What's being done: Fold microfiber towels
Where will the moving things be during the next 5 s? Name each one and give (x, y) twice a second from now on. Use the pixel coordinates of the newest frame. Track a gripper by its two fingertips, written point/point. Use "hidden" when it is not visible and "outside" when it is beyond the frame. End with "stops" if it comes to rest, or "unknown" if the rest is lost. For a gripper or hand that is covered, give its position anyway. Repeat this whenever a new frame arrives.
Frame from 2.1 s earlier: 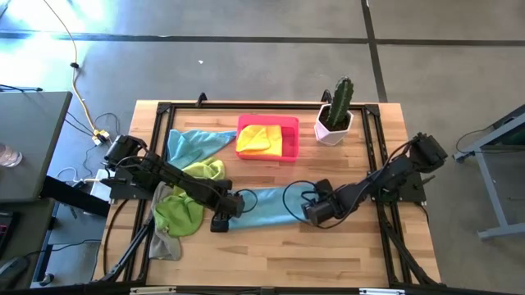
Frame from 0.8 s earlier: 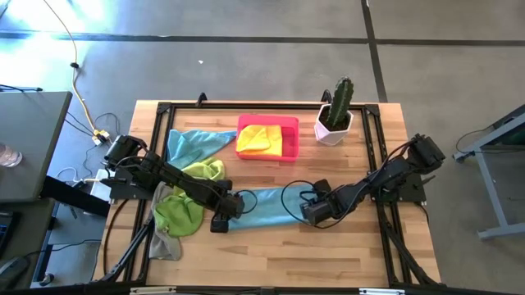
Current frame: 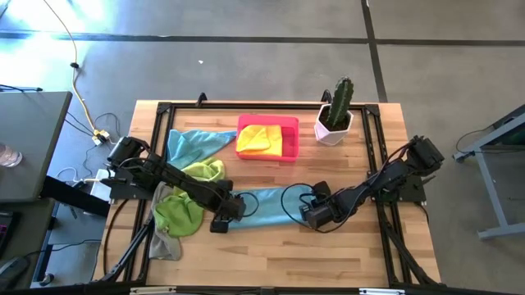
light blue microfiber towel: (272, 206) (272, 207) (272, 208) (277, 208) (291, 208) (277, 208) (274, 208) (273, 208) stops
robot's left gripper: (227, 205)/(226, 212) (226, 205)/(225, 211) (221, 205)/(220, 211) (224, 197)/(223, 204) (211, 198)/(211, 204) stops
robot's right gripper: (315, 205)/(315, 205) (323, 209)/(323, 209) (315, 204)/(315, 204) (317, 200)/(317, 200) (319, 202)/(319, 202) (278, 198)/(278, 198) (267, 204)/(267, 204) (261, 206)/(263, 205) (256, 221)/(261, 213) (263, 231)/(263, 220) (260, 229)/(260, 220)

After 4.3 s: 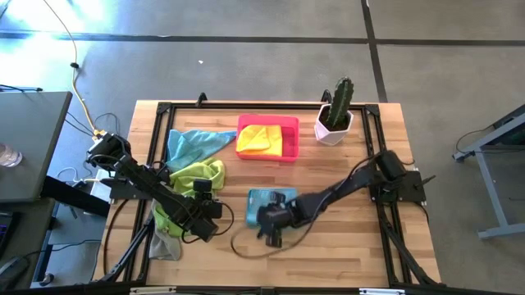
light blue microfiber towel: (272, 207) (270, 208) (269, 209) (268, 209) (268, 202) (269, 170) (269, 150) (268, 149) (266, 140) (266, 133) (265, 128)
pink plastic bin: (267, 138) (267, 138) (267, 138) (267, 138) (267, 138) (267, 138) (267, 138) (267, 137) (266, 130) (267, 125) (268, 124)
yellow microfiber towel: (260, 140) (260, 140) (260, 140) (260, 140) (260, 140) (260, 140) (260, 140) (260, 139) (259, 132) (260, 127) (261, 126)
robot's left gripper: (211, 200)/(211, 206) (212, 200)/(212, 207) (212, 201)/(212, 207) (212, 201)/(212, 208) (205, 204)/(205, 211) (203, 196)/(203, 203) (205, 184)/(206, 191) (206, 179)/(207, 186) stops
robot's right gripper: (262, 227)/(264, 217) (262, 227)/(263, 217) (259, 227)/(261, 218) (261, 222)/(261, 222) (257, 208)/(257, 208) (263, 164)/(263, 164) (262, 139)/(262, 139) (262, 137)/(262, 137) (259, 130)/(259, 130) (260, 119)/(260, 119) (259, 111)/(259, 111)

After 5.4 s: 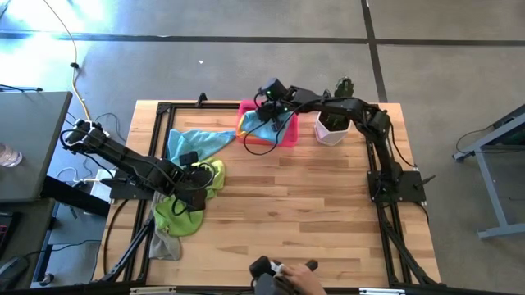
pale lime microfiber towel: (199, 177) (199, 177) (199, 177) (200, 177) (201, 177) (221, 185) (252, 199) (262, 214) (258, 219) (254, 221) (253, 221)
robot's left gripper: (206, 176)/(207, 183) (206, 176)/(207, 182) (206, 175)/(208, 182) (206, 183)/(206, 190) (213, 176)/(214, 182) (232, 185)/(232, 186) (254, 198)/(254, 198) (243, 219)/(243, 219) (232, 235)/(232, 235) stops
robot's right gripper: (260, 113)/(260, 113) (257, 112)/(256, 105) (256, 126)/(257, 119) (265, 183)/(263, 176) (289, 207)/(288, 199) (296, 216)/(296, 208) (314, 205)/(317, 198) (282, 207)/(288, 201) (263, 219)/(266, 207) (251, 226)/(248, 214) (250, 227)/(247, 220)

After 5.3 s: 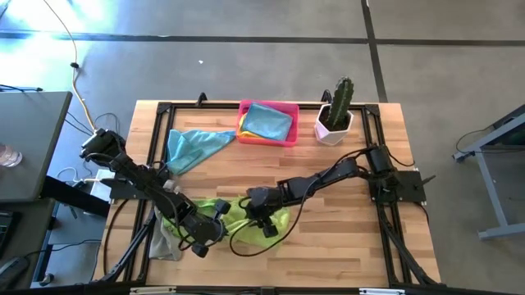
robot's left gripper: (229, 234)/(229, 234) (227, 235)/(227, 236) (221, 235)/(221, 235) (222, 233)/(222, 233) (224, 228)/(224, 228) (226, 223)/(226, 228) (242, 217)/(242, 227) stops
robot's right gripper: (249, 227)/(246, 220) (254, 229)/(251, 222) (260, 232)/(258, 225) (261, 236)/(260, 229) (261, 235)/(261, 233) (266, 228)/(266, 227) (269, 217)/(269, 217) (273, 221)/(275, 216) (274, 231)/(275, 225) (278, 243)/(278, 237) (270, 250)/(270, 244)

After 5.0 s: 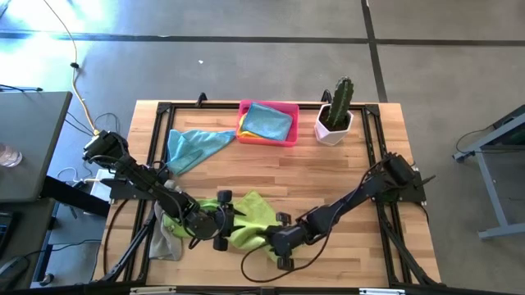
pale lime microfiber towel: (257, 222) (258, 223) (258, 225) (258, 225) (258, 225) (258, 224) (258, 221) (260, 213) (264, 205) (262, 194) (262, 196)
robot's left gripper: (246, 216)/(245, 226) (246, 216)/(245, 226) (245, 216)/(245, 225) (244, 215)/(243, 224) (243, 215)/(243, 225) (243, 218)/(242, 228) (251, 222)/(249, 232) (258, 204)/(258, 214) (263, 208)/(263, 218) (250, 188)/(252, 196) (253, 192)/(256, 200)
robot's right gripper: (270, 250)/(270, 244) (271, 257)/(272, 251) (270, 258)/(272, 252) (270, 266)/(273, 262) (266, 269)/(269, 266) (267, 265)/(268, 265) (276, 241)/(276, 241) (270, 213)/(270, 213) (267, 190)/(267, 190) (275, 188)/(275, 188) (278, 193)/(278, 193)

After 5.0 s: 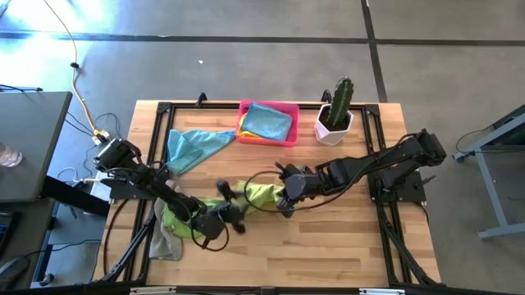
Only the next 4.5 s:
pale lime microfiber towel: (262, 196) (263, 196) (263, 196) (262, 197) (271, 199) (274, 201) (275, 201) (275, 201) (276, 202) (272, 208)
robot's left gripper: (253, 192)/(256, 200) (263, 180)/(267, 189) (245, 173)/(251, 180) (237, 183)/(241, 191) (243, 207)/(243, 216) (264, 210)/(265, 219) (274, 202)/(276, 210) (271, 198)/(272, 202) (267, 207)/(267, 207) (249, 196)/(249, 196)
robot's right gripper: (278, 193)/(278, 193) (268, 193)/(268, 193) (273, 199)/(273, 199) (280, 208)/(280, 208) (284, 185)/(284, 185) (282, 186)/(282, 186) (280, 187)/(280, 187) (280, 189)/(280, 189) (296, 191)/(296, 191) (305, 209)/(305, 209)

